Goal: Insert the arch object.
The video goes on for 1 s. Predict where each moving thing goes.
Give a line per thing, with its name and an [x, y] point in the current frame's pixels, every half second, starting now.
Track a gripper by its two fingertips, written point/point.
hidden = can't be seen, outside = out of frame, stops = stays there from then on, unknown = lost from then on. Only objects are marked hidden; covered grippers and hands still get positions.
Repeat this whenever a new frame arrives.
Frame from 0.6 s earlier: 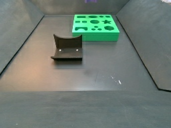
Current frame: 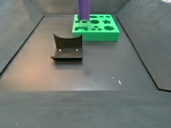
purple arch peg: [83, 10] [80, 14] [81, 15]
robot gripper: outside [71, 3]/[87, 2] [72, 6]/[88, 6]

